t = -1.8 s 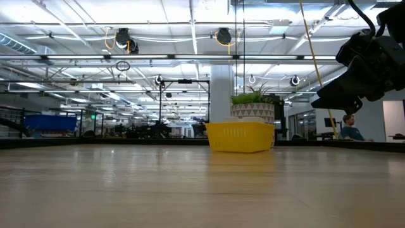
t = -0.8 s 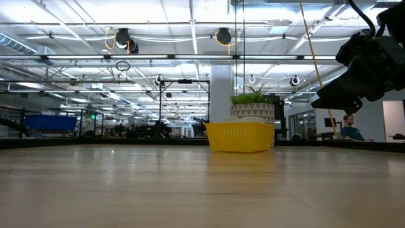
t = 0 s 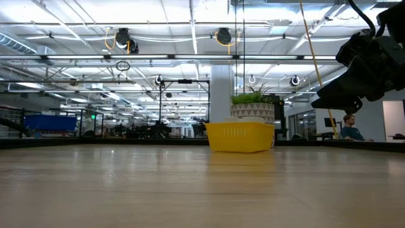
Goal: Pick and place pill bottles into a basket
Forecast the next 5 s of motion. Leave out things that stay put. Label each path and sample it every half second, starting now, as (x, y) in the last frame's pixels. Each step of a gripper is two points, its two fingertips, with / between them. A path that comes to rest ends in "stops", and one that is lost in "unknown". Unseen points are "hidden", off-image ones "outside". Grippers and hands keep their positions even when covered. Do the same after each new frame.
white pill bottle: hidden hidden (109, 4) (202, 25) (238, 72) (237, 78) (244, 93) (244, 105) (241, 116) (242, 127) (242, 131)
robot's left gripper: outside outside outside (204, 23)/(203, 12) (239, 64)/(243, 59) (238, 71)/(242, 65) (246, 85)/(251, 81) (245, 95)/(251, 93) (239, 109)/(244, 108) (242, 122)/(248, 121) (240, 119)/(250, 118)

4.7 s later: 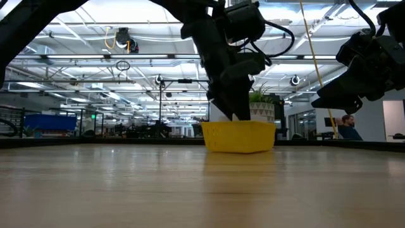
robot's left gripper: (240, 124)/(247, 124) (240, 109)/(250, 107) (242, 42)/(247, 30) (194, 38)/(194, 30) (200, 18)/(200, 7) outside outside outside outside outside outside
robot's right gripper: (317, 96)/(313, 107) (317, 96)/(313, 107) (317, 96)/(313, 107) (317, 96)/(313, 107) (317, 96)/(313, 107) (322, 63)/(314, 80) (338, 28)/(325, 50) (346, 15)/(330, 40) stops

